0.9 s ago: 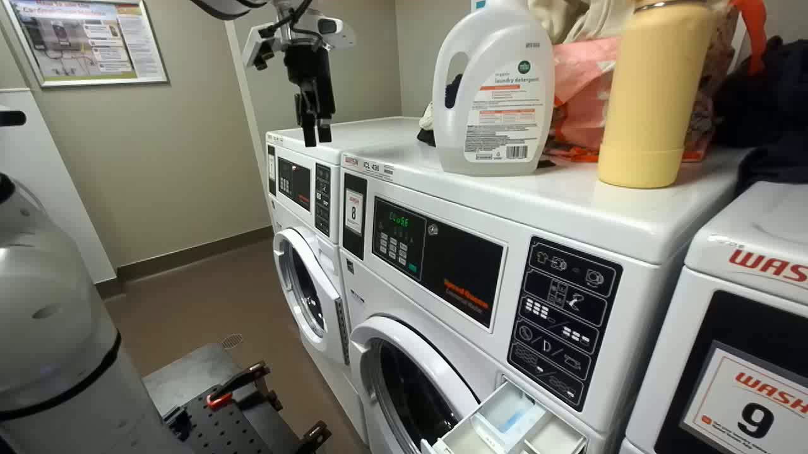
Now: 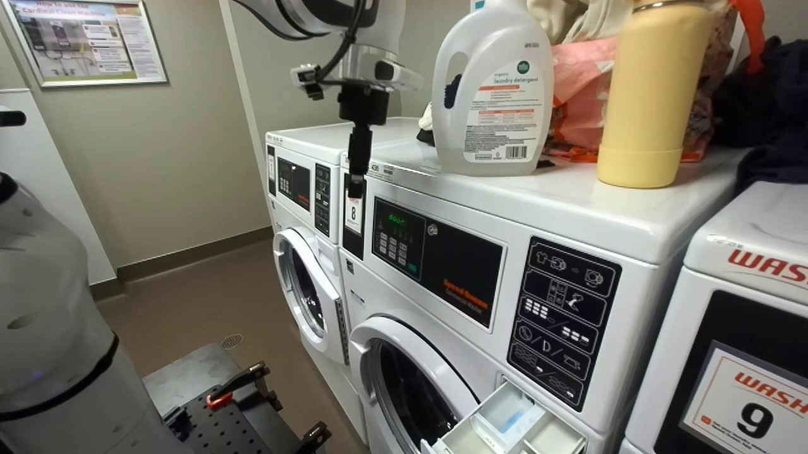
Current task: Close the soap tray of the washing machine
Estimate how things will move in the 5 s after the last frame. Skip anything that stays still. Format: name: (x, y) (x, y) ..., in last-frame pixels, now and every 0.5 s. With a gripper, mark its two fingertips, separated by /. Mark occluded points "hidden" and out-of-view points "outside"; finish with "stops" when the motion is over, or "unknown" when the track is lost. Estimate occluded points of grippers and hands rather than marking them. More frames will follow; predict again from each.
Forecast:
gripper: (357, 198)/(355, 188) (376, 271)/(390, 247) (375, 337)/(412, 307) (348, 414)/(413, 387) outside/(404, 451) outside outside outside outside outside outside

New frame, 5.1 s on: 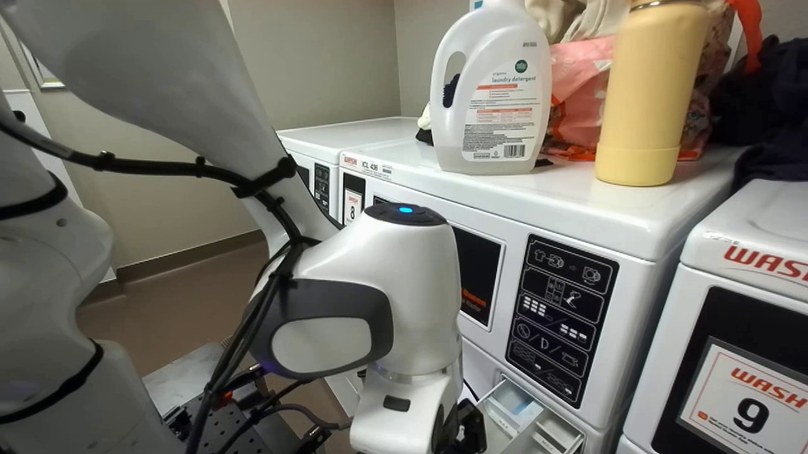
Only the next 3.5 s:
white soap tray: (513, 430) (520, 427) (525, 426) (535, 422) stops
gripper: outside outside/(487, 416) outside/(489, 413) (457, 453)/(503, 415) outside/(505, 420) outside/(506, 429) outside outside/(459, 407)

